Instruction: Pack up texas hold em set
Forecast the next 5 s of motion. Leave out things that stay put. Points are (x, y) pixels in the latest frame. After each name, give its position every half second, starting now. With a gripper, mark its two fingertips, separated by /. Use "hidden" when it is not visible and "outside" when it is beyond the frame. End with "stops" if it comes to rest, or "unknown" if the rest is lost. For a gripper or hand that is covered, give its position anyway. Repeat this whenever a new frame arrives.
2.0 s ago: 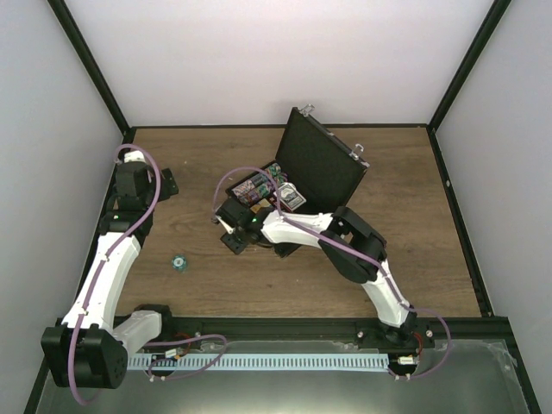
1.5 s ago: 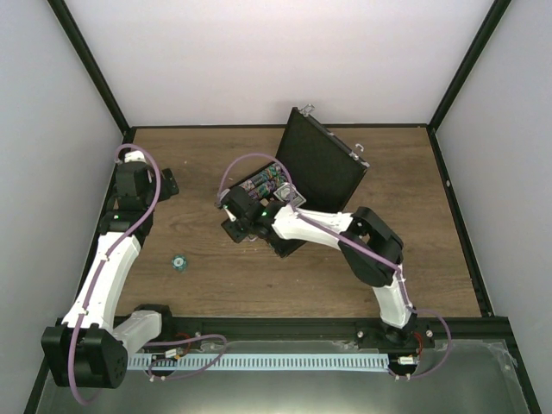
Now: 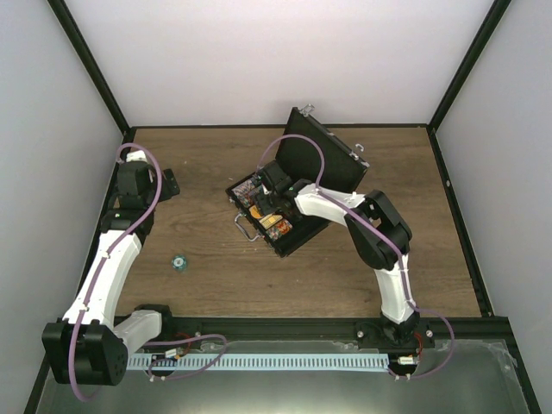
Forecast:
orange multicolored poker chip stack: hidden hidden hidden (375, 247) (375, 247) (375, 247) (375, 247) (375, 247) (371, 245) (360, 244) (348, 246)
robot's right gripper: (258, 202)/(276, 194) (286, 214)/(311, 207) (355, 218)/(385, 233) (374, 231)/(400, 252) (366, 240)/(390, 256) (364, 244)/(386, 256) (366, 246)/(384, 255) (366, 245)/(381, 252) (364, 244)/(376, 249) (353, 241)/(365, 245) (340, 246)/(353, 248)

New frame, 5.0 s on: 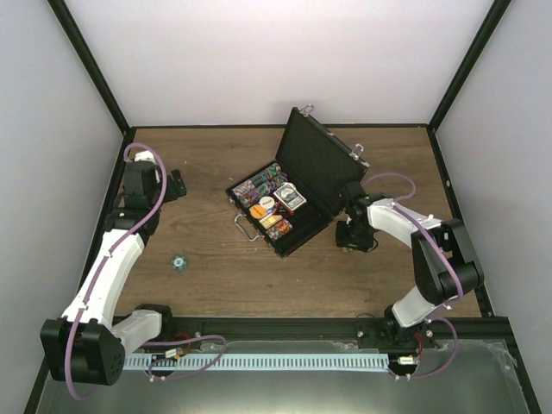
orange multicolored poker chip stack: (347, 246) (334, 246) hidden hidden hidden hidden hidden hidden hidden hidden (287, 234)
robot's left gripper: (144, 181)/(178, 174) (190, 189)/(215, 184) (255, 222)/(268, 218) (274, 228)/(281, 222) (286, 229)/(290, 222) (287, 232)/(291, 225) (291, 233)/(294, 226) (294, 237)/(295, 229) (294, 236)/(295, 229) (293, 233)/(295, 228) (288, 228)/(292, 224)
robot's right gripper: (340, 245)/(352, 248) (327, 247)/(340, 246) (302, 241)/(314, 237) (291, 239)/(302, 234) (285, 241)/(296, 236) (285, 242)/(296, 236) (284, 242)/(295, 236) (286, 244)/(297, 238) (286, 244)/(296, 238) (278, 243)/(296, 233) (272, 227)/(298, 213)

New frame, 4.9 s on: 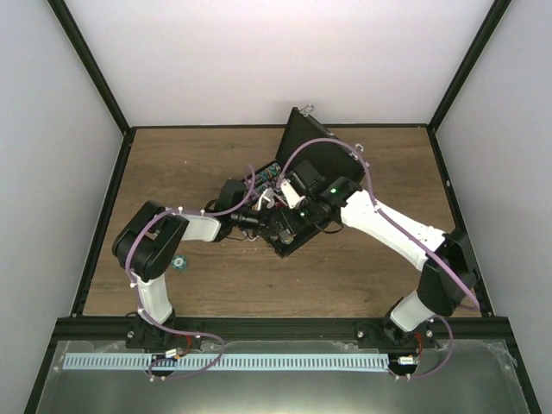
orange multicolored poker chip stack: (286, 236) (292, 216) hidden hidden hidden hidden hidden hidden hidden hidden (292, 221)
robot's left gripper: (289, 228)/(293, 224) (286, 214)/(293, 211) (295, 208)/(304, 205) (292, 210)/(303, 208) (291, 211)/(301, 210) (290, 212)/(301, 211) (289, 212)/(301, 211) (285, 213)/(303, 211) (256, 189)/(280, 186) (201, 178)/(227, 174) (186, 181)/(211, 177)
robot's right gripper: (272, 230)/(297, 216) (294, 212)/(325, 205) (321, 205)/(354, 206) (326, 214)/(359, 217) (326, 217)/(359, 219) (323, 216)/(356, 218) (322, 216)/(354, 218) (320, 215)/(352, 218) (310, 204)/(332, 204) (295, 210)/(315, 207) (288, 210)/(309, 206)

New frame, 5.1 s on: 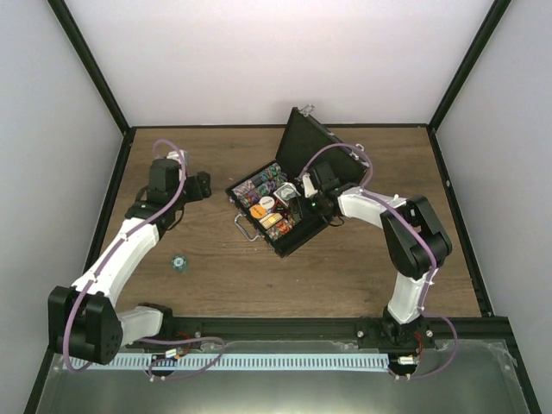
robot's left gripper: (184, 180)/(209, 177) (181, 182)/(206, 179) (181, 184)/(206, 180) (169, 214)/(198, 202) (159, 253)/(184, 233) (166, 270)/(186, 253) (170, 271)/(186, 257) (173, 273)/(188, 262) (175, 272)/(186, 265) (205, 235)/(218, 232) (261, 224)/(271, 230)
robot's right gripper: (289, 210)/(309, 206) (282, 216)/(302, 210) (276, 222)/(296, 215) (276, 219)/(301, 213) (289, 196)/(317, 191) (297, 198)/(324, 195) (295, 198)/(322, 195) (294, 197)/(321, 194) (294, 197)/(321, 194) (305, 191)/(330, 192) (299, 209)/(314, 216)

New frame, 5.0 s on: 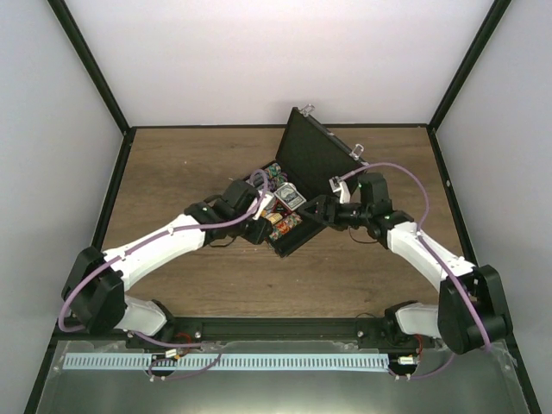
black poker case: (298, 185) (298, 185) (298, 185) (298, 185) (298, 185) (298, 185) (298, 185) (298, 185) (293, 186) (289, 186) (286, 186)
teal poker chip stack: hidden hidden hidden hidden hidden hidden hidden (304, 212) (299, 214) (294, 216) (291, 217)
orange multicolored poker chip stack: (292, 221) hidden hidden hidden (292, 221) (292, 221) (292, 221) (292, 221) (286, 221) (280, 221) (277, 222)
robot's left gripper: (261, 224)/(272, 231) (281, 232)/(289, 242) (279, 232)/(287, 242) (274, 221)/(292, 246) (198, 181)/(230, 190) (191, 181)/(224, 188) stops
robot's right gripper: (299, 209)/(313, 216) (281, 224)/(291, 231) (277, 233)/(283, 237) (281, 227)/(287, 228) (306, 211)/(316, 207) (303, 208)/(312, 203) (299, 215)/(314, 206) (298, 205)/(317, 197) (293, 211)/(315, 204) (284, 214)/(306, 207) (281, 211)/(302, 203)

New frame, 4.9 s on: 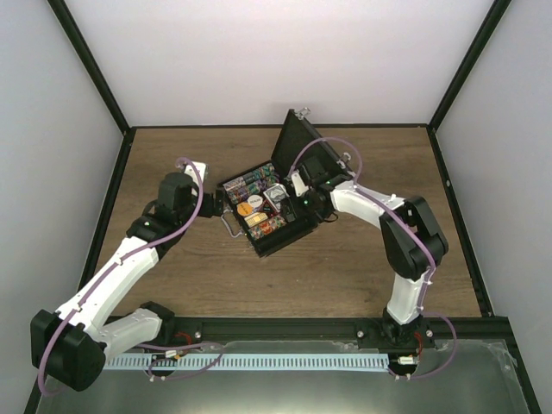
black poker case: (286, 186) (286, 186) (286, 186) (286, 187) (286, 187) (286, 187) (275, 196) (267, 203) stops
robot's left gripper: (192, 184)/(224, 190) (192, 184)/(224, 191) (192, 184)/(224, 191) (192, 184)/(224, 191) (184, 182)/(218, 187) (184, 183)/(218, 188) (184, 183)/(218, 188) (191, 195)/(218, 193) (227, 243)/(240, 239) (236, 248)/(242, 246) (241, 252)/(247, 251)
robot's right gripper: (281, 213)/(303, 205) (282, 212)/(300, 206) (278, 214)/(294, 209) (273, 218)/(289, 212) (279, 159)/(310, 148) (368, 158)/(394, 172) (314, 178)/(335, 179) (269, 227)/(285, 221) stops

